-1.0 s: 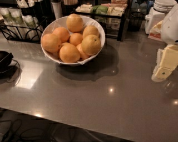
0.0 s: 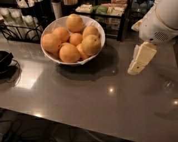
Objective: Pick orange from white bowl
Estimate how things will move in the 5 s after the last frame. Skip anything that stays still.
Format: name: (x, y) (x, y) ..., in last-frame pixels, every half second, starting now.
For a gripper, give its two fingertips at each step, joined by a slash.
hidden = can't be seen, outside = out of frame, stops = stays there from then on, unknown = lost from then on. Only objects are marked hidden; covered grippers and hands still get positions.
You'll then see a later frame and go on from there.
cream robot gripper: (130, 72)/(132, 28) (124, 71)/(128, 29) (109, 69)/(119, 32) (100, 63)/(112, 34) (95, 61)/(109, 34) (94, 61)/(108, 33) (90, 58)/(103, 32) (87, 54)/(99, 30) (86, 53)/(96, 29) (86, 53)/(95, 30) (85, 55)/(93, 34)

